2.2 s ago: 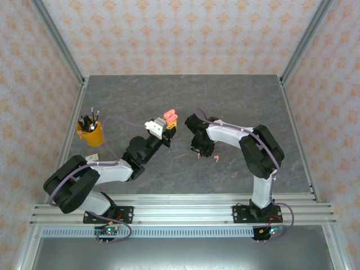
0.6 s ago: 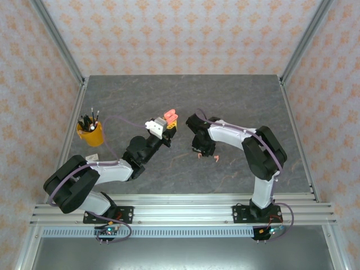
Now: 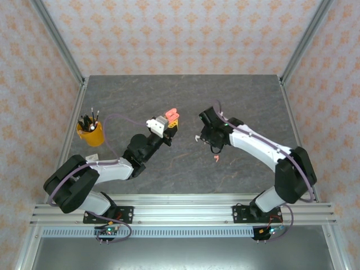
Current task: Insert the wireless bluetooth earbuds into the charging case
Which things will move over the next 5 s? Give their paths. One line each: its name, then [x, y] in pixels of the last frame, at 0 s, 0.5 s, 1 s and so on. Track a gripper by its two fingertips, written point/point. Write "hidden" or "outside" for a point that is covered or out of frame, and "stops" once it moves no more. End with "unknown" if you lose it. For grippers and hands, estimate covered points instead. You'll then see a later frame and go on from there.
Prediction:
pink charging case: [172, 115] [181, 111] [189, 102] [193, 92] [195, 89] [196, 88] [197, 88] [197, 88] [197, 89] [193, 90] [183, 92]
robot's left gripper: [173, 118]/[176, 120] [181, 114]/[184, 116] [190, 105]/[193, 108] [195, 94]/[198, 96] [197, 91]/[200, 93] [197, 91]/[201, 93] [198, 90]/[201, 92] [198, 91]/[201, 93] [198, 91]/[201, 93] [195, 94]/[199, 96] [183, 94]/[187, 96]
robot's right gripper: [206, 137]/[210, 139] [210, 107]/[215, 109] [204, 85]/[209, 87] [199, 82]/[204, 84] [196, 84]/[200, 86] [195, 85]/[199, 87] [195, 86]/[200, 88] [195, 87]/[200, 88] [195, 86]/[202, 89] [204, 86]/[215, 92] [217, 118]/[230, 125]

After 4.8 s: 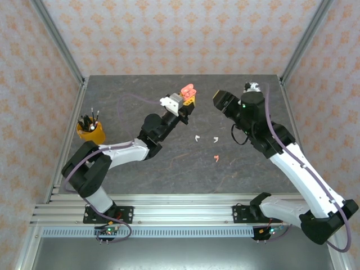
pink charging case: [188, 92] [176, 93] [173, 93] stops
pink earbud: [187, 94] [174, 96] [172, 97] stops
robot's left gripper: [189, 94]/[193, 96] [177, 94]/[181, 97] [174, 95]/[178, 98] stops
robot's right gripper: [218, 95]/[230, 102] [215, 138]/[228, 142] [214, 153]/[225, 153] [213, 156]/[223, 156] [213, 155]/[222, 156] [214, 156]/[221, 157] [214, 156]/[220, 157] [215, 156]/[220, 157] [212, 155]/[217, 155] [208, 155]/[213, 155] [207, 156]/[216, 156]

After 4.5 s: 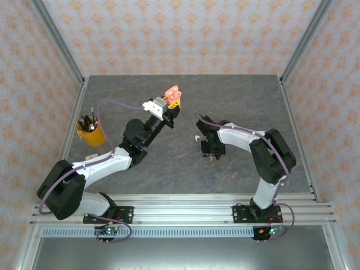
pink charging case: [173, 94] [173, 94] [173, 94] [173, 94] [174, 94] [174, 95] [177, 95] [184, 91] [189, 86] [191, 84] [192, 82]
pink earbud: [172, 97] [172, 97] [172, 97] [172, 97] [172, 98] [173, 98] [176, 99] [182, 94] [187, 89] [189, 87] [190, 86]
robot's left gripper: [174, 96]/[178, 99] [174, 96]/[178, 99] [174, 96]/[178, 99] [174, 96]/[178, 99] [174, 97]/[178, 99] [175, 97]/[179, 100] [178, 97]/[181, 100] [185, 94]/[188, 96] [190, 89]/[194, 92] [192, 85]/[196, 88] [194, 85]/[197, 88]
robot's right gripper: [208, 155]/[213, 155] [207, 156]/[216, 156] [207, 155]/[214, 156] [208, 155]/[213, 156] [208, 155]/[213, 155] [211, 142]/[216, 143] [214, 107]/[220, 107] [206, 79]/[212, 78] [198, 76]/[204, 74] stops

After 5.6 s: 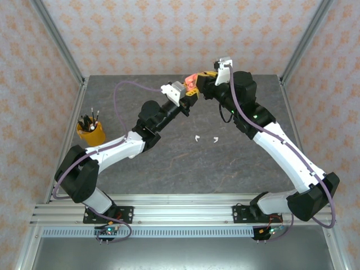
pink charging case: [192, 82] [192, 82] [192, 82] [192, 82] [192, 81] [193, 81] [193, 82] [195, 85] [198, 93] [200, 98] [198, 97]
pink earbud: [190, 85] [190, 85] [190, 85] [190, 85] [191, 84] [191, 85] [192, 85] [193, 88] [196, 95] [198, 99] hidden
pink earbud: hidden hidden hidden hidden hidden hidden hidden [199, 85] [201, 93] [204, 97] hidden
robot's left gripper: [194, 84]/[197, 87] [194, 84]/[197, 87] [194, 84]/[197, 87] [194, 84]/[197, 87] [194, 84]/[198, 87] [195, 84]/[198, 87] [195, 84]/[198, 87] [196, 88]/[199, 91] [199, 96]/[202, 99] [200, 99]/[203, 102] [199, 99]/[202, 102]
robot's right gripper: [198, 75]/[204, 74] [198, 75]/[203, 74] [196, 77]/[201, 76] [195, 77]/[200, 75] [195, 77]/[202, 74] [196, 76]/[204, 74] [200, 73]/[209, 72] [208, 56]/[217, 56] [199, 70]/[206, 71] [199, 86]/[203, 86] [215, 88]/[221, 89]

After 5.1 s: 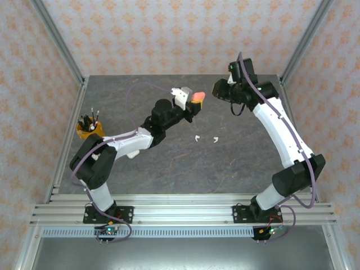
pink charging case: [198, 97] [197, 103] [195, 116] [194, 120] hidden hidden [194, 120] stops
robot's left gripper: [198, 98]/[201, 100] [198, 106]/[201, 106] [195, 119]/[197, 118] [188, 123]/[199, 119] [164, 107]/[182, 102] [122, 94]/[142, 86] [93, 94]/[111, 81] [88, 95]/[105, 81] [89, 95]/[106, 81] [92, 99]/[109, 86] [107, 100]/[123, 87]
robot's right gripper: [216, 90]/[222, 92] [218, 109]/[224, 112] [219, 110]/[225, 114] [219, 108]/[228, 114] [200, 119]/[214, 124] [158, 142]/[175, 138] [131, 149]/[146, 140] [127, 154]/[141, 144] [128, 156]/[140, 147] [138, 154]/[147, 148] [164, 149]/[174, 146]

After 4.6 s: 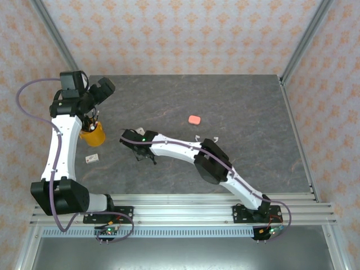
robot's left gripper: [93, 100]/[110, 86] [115, 100]/[132, 88] [139, 111]/[156, 101] [146, 125]/[162, 116] [155, 139]/[168, 129] [164, 142]/[175, 134] [163, 143]/[174, 136] [135, 122]/[148, 112] [128, 122]/[141, 110] [128, 124]/[140, 112] [127, 127]/[140, 115]
robot's right gripper: [142, 153]/[151, 148] [171, 149]/[182, 147] [185, 155]/[195, 156] [194, 144]/[204, 148] [201, 137]/[210, 142] [192, 130]/[200, 135] [185, 129]/[193, 135] [168, 129]/[182, 134] [152, 134]/[168, 133] [154, 132]/[167, 130] [157, 133]/[168, 133]

